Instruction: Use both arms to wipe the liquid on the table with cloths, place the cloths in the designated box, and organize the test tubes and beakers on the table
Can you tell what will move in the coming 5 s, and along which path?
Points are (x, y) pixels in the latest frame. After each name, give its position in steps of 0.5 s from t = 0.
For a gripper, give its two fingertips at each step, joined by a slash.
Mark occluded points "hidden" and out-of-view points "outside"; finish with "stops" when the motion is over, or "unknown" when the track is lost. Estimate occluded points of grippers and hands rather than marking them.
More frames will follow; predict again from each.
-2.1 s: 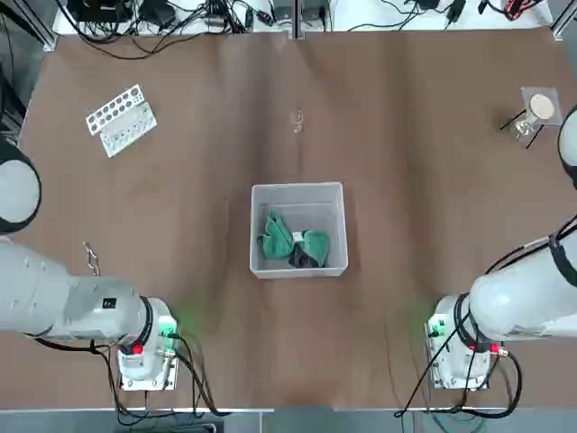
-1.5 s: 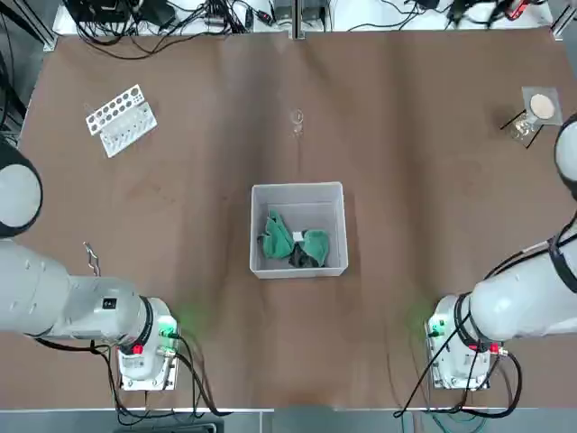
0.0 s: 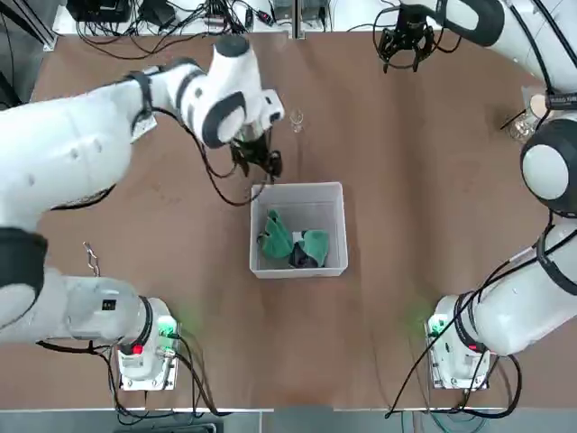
green cloth: (276, 236) (276, 236) (276, 236) (276, 240) (280, 228) (272, 182) (237, 128) (217, 139) (210, 177) (185, 203) (151, 209)
left gripper: (245, 175)/(273, 182) (262, 205)/(288, 216) (262, 224)/(286, 237) (270, 239)/(278, 243) (276, 224)/(283, 227) (270, 175)/(276, 177) (233, 119)/(241, 120) (213, 131)/(220, 131) (206, 170)/(214, 170) (182, 196)/(190, 196) (148, 203)/(155, 203)
right gripper: (385, 72)/(416, 71) (383, 76)/(414, 76) (383, 80)/(413, 79) (383, 81)/(412, 80) (383, 81)/(412, 80) (383, 81)/(412, 80) (378, 86)/(407, 85) (345, 117)/(373, 117) (316, 167)/(341, 170) (303, 209)/(328, 214) (299, 231)/(324, 237)

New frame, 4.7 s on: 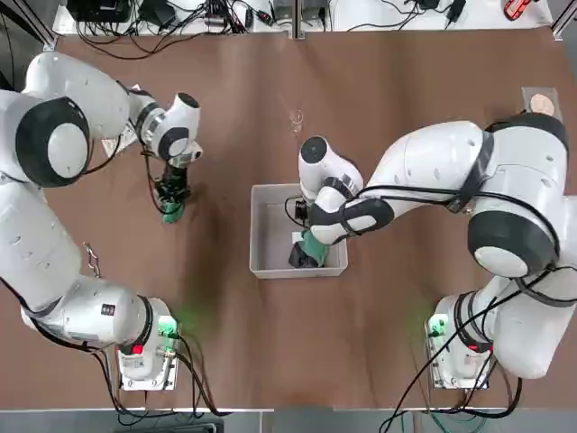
green cloth: (171, 210) (137, 209) (151, 191) (187, 171) (209, 161) (176, 172) (135, 199) (143, 205) (193, 176) (236, 171) (268, 200)
green and dark grey cloth: (309, 250) (309, 250) (309, 250) (307, 247) (313, 221) (352, 163) (408, 135) (440, 152) (453, 172) (464, 185) (472, 187)
left gripper: (169, 204)/(176, 204) (134, 202)/(141, 202) (148, 186)/(155, 186) (184, 166)/(191, 166) (206, 156)/(213, 156) (172, 166)/(179, 166) (132, 192)/(139, 192) (140, 198)/(147, 199) (189, 169)/(196, 170) (231, 164)/(239, 165) (265, 193)/(272, 196)
right gripper: (299, 224)/(325, 229) (299, 236)/(323, 243) (302, 241)/(317, 246) (303, 239)/(310, 242) (310, 207)/(317, 209) (348, 144)/(355, 145) (404, 115)/(411, 117) (436, 136)/(443, 139) (450, 157)/(456, 160) (461, 170)/(467, 174) (467, 171)/(474, 176)

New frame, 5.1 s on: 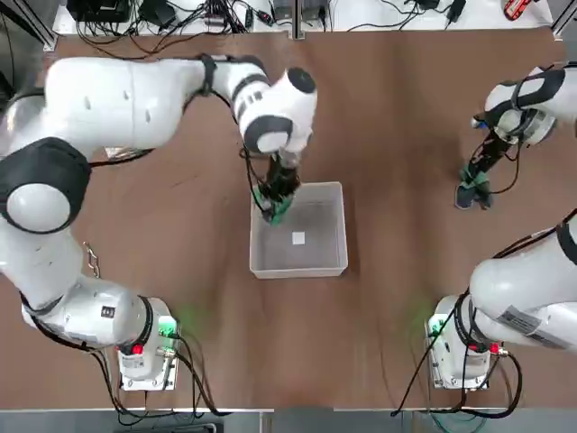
green cloth: (274, 206) (279, 226) (279, 235) stops
green and dark grey cloth: (473, 188) (425, 181) (444, 186) (458, 185) (423, 177) (387, 157) (346, 175) (314, 210) (308, 221) stops
left gripper: (271, 199)/(279, 202) (267, 211)/(291, 216) (252, 172)/(282, 174) (231, 119)/(263, 117) (244, 96)/(271, 86) (260, 99)/(284, 84) (267, 106)/(287, 91) (273, 107)/(285, 96) stops
right gripper: (469, 171)/(475, 176) (419, 165)/(426, 169) (442, 169)/(448, 173) (454, 168)/(460, 172) (419, 159)/(426, 163) (383, 137)/(391, 140) (342, 154)/(350, 157) (309, 190)/(316, 193) (298, 175)/(322, 184) (320, 137)/(345, 143) (349, 96)/(371, 98)

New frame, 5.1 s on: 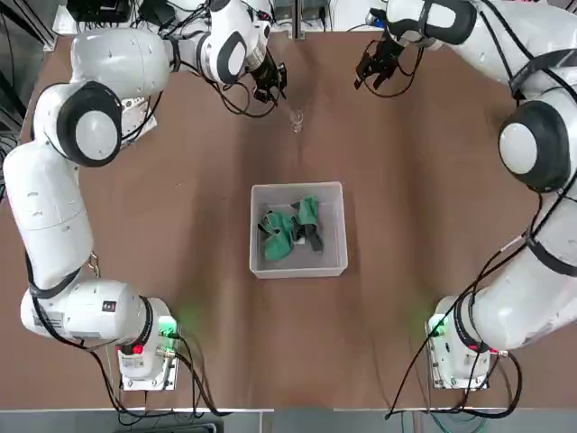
clear glass test tube: (289, 111) (289, 111) (289, 111) (288, 97) (237, 74) (168, 76) (99, 79) (83, 89) (92, 97) (96, 99) (97, 102)
small clear glass beaker: (297, 121) (297, 121) (297, 121) (298, 120) (298, 120) (298, 120) (298, 120) (298, 120) (298, 120) (298, 121) (303, 110)
left gripper: (277, 106)/(285, 99) (279, 106)/(287, 100) (279, 102)/(285, 97) (278, 87)/(284, 82) (227, 62)/(234, 59) (158, 65)/(165, 61) (90, 67)/(96, 64) (74, 77)/(81, 73) (82, 85)/(88, 81) (86, 88)/(92, 84) (88, 89)/(95, 86)
right gripper: (355, 88)/(376, 88) (347, 88)/(359, 82) (341, 97)/(344, 90) (344, 98)/(343, 78) (334, 123)/(330, 100) (318, 129)/(317, 105) (303, 135)/(304, 110) (294, 135)/(295, 112) (288, 132)/(290, 115) (291, 129)/(293, 117) (297, 117)/(298, 106)

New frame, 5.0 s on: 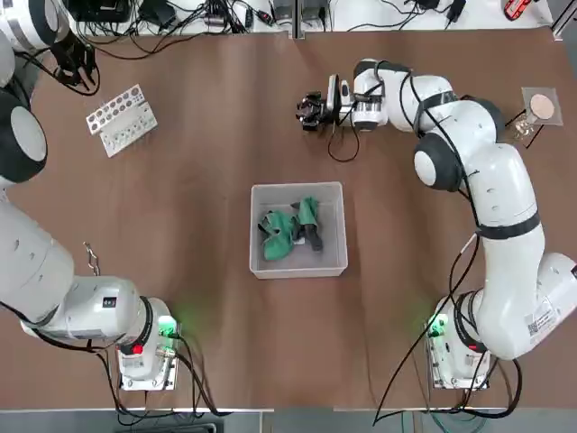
clear glass test tube: (97, 102) (100, 106) (105, 115) stops
small clear glass beaker: (303, 110) (316, 99) (339, 80) (376, 64) (413, 60) (449, 61) (488, 72) (530, 88) (544, 88) (548, 85) (545, 90)
left gripper: (88, 89)/(95, 86) (78, 89)/(98, 74) (74, 69)/(106, 50) (90, 34)/(120, 22) (88, 26)/(118, 14) (85, 18)/(115, 7) outside outside outside outside outside
right gripper: (297, 117)/(298, 106) (309, 106)/(310, 95) (334, 87)/(334, 76) (371, 73)/(370, 61) (407, 69)/(406, 58) (444, 70)/(442, 59) (484, 79)/(482, 68) (525, 93)/(521, 82) (538, 93)/(536, 80) (542, 90)/(542, 77) (538, 96)/(540, 82)

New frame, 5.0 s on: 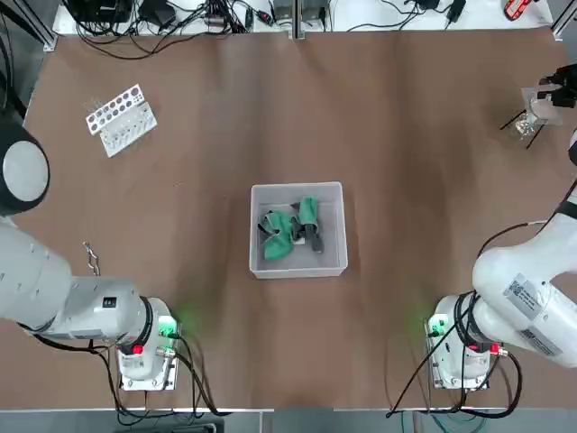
right gripper: (538, 96)/(540, 82) (544, 98)/(546, 81) (549, 102)/(553, 78) outside (530, 18)/(527, 4) outside (433, 14)/(422, 4) (447, 7)/(444, 1) (471, 7)/(498, 4) (479, 18)/(508, 13) (479, 20)/(508, 14)

